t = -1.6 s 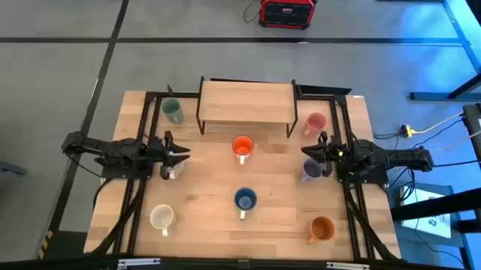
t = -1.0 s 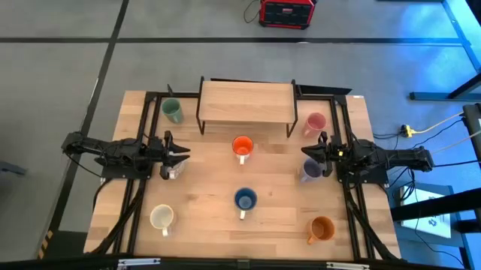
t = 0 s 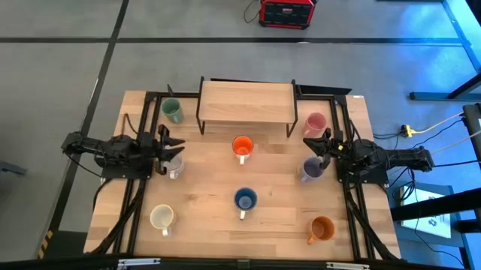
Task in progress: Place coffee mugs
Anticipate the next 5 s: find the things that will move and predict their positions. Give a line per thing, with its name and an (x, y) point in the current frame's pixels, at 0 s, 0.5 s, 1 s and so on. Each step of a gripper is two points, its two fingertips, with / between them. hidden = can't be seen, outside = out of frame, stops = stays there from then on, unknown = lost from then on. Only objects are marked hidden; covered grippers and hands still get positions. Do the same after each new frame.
white mug with orange interior: (243, 149) (243, 149) (243, 149) (243, 149) (243, 149) (243, 149) (243, 147) (244, 142) (245, 136) (224, 105) (215, 84)
robot's left gripper: (185, 142)/(185, 147) (175, 126)/(175, 130) (209, 133)/(210, 138) (237, 154)/(238, 158) (237, 166)/(239, 171) (238, 161)/(240, 165) (246, 162)/(247, 166) (250, 163)/(250, 165) (253, 157)/(253, 158) (226, 118)/(226, 119) (216, 94)/(216, 95)
robot's right gripper: (303, 140)/(303, 140) (305, 138)/(305, 138) (304, 139)/(304, 139) (302, 147)/(302, 146) (302, 148)/(302, 147) (302, 148)/(302, 147) (302, 148)/(302, 147) (302, 148)/(302, 147) (302, 149)/(302, 149) (304, 139)/(304, 139) (308, 130)/(308, 130)

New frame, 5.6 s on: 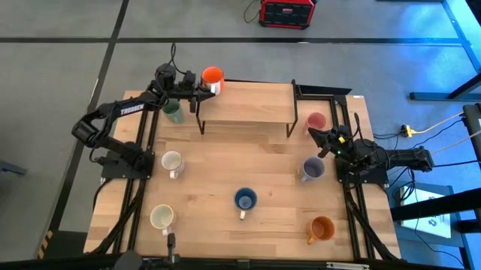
robot's left gripper: (215, 94)/(215, 94) (215, 93)/(216, 95) (214, 89)/(214, 92) (209, 89)/(210, 93) (206, 102)/(206, 106) (218, 133)/(218, 137) (220, 183)/(219, 188) (219, 217)/(218, 222) (231, 220)/(231, 225) (238, 214)/(238, 219) (241, 217)/(241, 222)
robot's right gripper: (308, 130)/(308, 129) (308, 130)/(308, 129) (308, 130)/(308, 130) (308, 130)/(308, 130) (308, 130)/(308, 130) (306, 136)/(306, 135) (301, 153)/(301, 153) (294, 159)/(294, 159) stops

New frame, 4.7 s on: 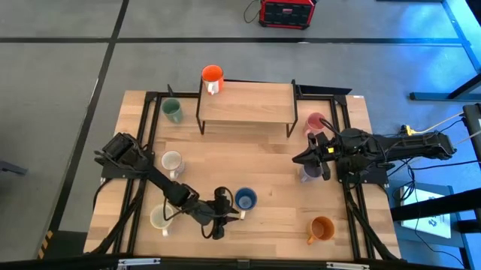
white mug with blue interior: (245, 201) (246, 201) (248, 201) (247, 193) (248, 193) (250, 191) (250, 191) (252, 188) stops
robot's left gripper: (239, 213)/(239, 219) (244, 219)/(244, 224) (249, 216)/(249, 222) (249, 207)/(250, 212) (253, 210)/(254, 215) (252, 208)/(253, 213) (243, 206)/(244, 211) (243, 194)/(245, 199) (243, 189)/(245, 194) (248, 211)/(249, 216) (251, 199)/(254, 206)
robot's right gripper: (293, 161)/(293, 161) (293, 160)/(293, 160) (293, 160)/(293, 160) (292, 159)/(292, 159) (290, 161)/(290, 160) (284, 173)/(284, 173) (270, 182)/(270, 181) (264, 184)/(264, 183) (264, 190)/(264, 190) (265, 187)/(265, 187) (264, 186)/(264, 186)

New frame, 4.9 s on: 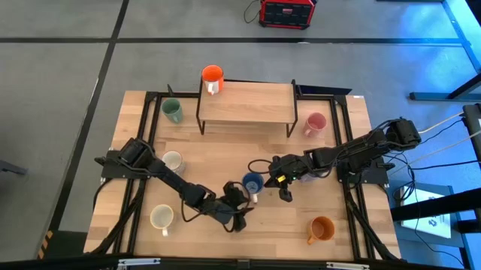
white mug with blue interior: (253, 185) (252, 183) (252, 182) (252, 181) (253, 181) (254, 183) (253, 178) (251, 146) (248, 108) (247, 91) (246, 87)
robot's left gripper: (251, 201)/(253, 208) (253, 202)/(255, 209) (254, 194)/(257, 201) (254, 195)/(257, 202) (254, 195)/(257, 202) (257, 198)/(258, 201) (260, 199)/(260, 201) (256, 159)/(256, 160) (255, 120)/(255, 121) (258, 106)/(258, 108) (258, 109)/(258, 111)
robot's right gripper: (264, 186)/(264, 186) (263, 183)/(263, 183) (266, 192)/(266, 192) (262, 198)/(262, 197) (254, 197)/(254, 196) (253, 200)/(253, 199) (270, 195)/(270, 195) (283, 165)/(283, 164) (281, 138)/(281, 137) (281, 130)/(281, 129) (282, 123)/(282, 123)

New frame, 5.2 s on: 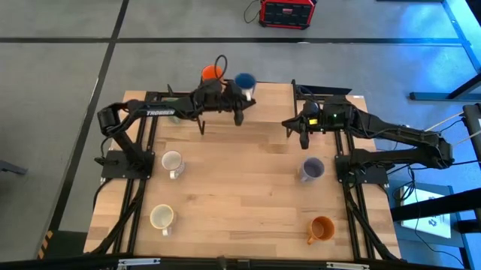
robot's left gripper: (255, 101)/(256, 102) (250, 95)/(251, 96) (251, 96)/(251, 97) (249, 95)/(250, 96) (248, 96)/(250, 99) (245, 98)/(248, 101) (242, 97)/(244, 100) (235, 95)/(238, 99) (213, 101)/(215, 106) (205, 98)/(207, 103) (205, 98)/(207, 103)
robot's right gripper: (282, 124)/(282, 124) (282, 124)/(282, 123) (282, 123)/(282, 123) (282, 124)/(282, 124) (282, 124)/(282, 124) (281, 125)/(282, 124) (281, 125)/(282, 125) (279, 124)/(279, 124) (258, 110)/(258, 110) (247, 97)/(247, 97) (246, 90)/(246, 90)

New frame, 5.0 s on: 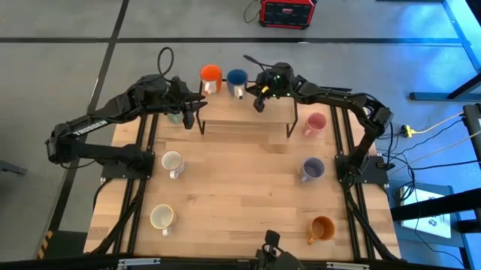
robot's left gripper: (205, 98)/(207, 103) (205, 98)/(207, 103) (205, 98)/(207, 103) (205, 98)/(207, 103) (205, 98)/(207, 103) (205, 98)/(207, 103) (218, 114)/(219, 119) (214, 148)/(214, 153) (179, 155)/(182, 159) (163, 145)/(169, 151) (165, 154)/(170, 160)
robot's right gripper: (246, 90)/(246, 90) (242, 92)/(243, 91) (239, 96)/(239, 96) (238, 94)/(238, 94) (237, 90)/(238, 90) (244, 93)/(244, 93) (277, 140)/(277, 140) (287, 171)/(287, 171) (296, 190)/(296, 190) (294, 186)/(294, 186) (292, 182)/(292, 182)

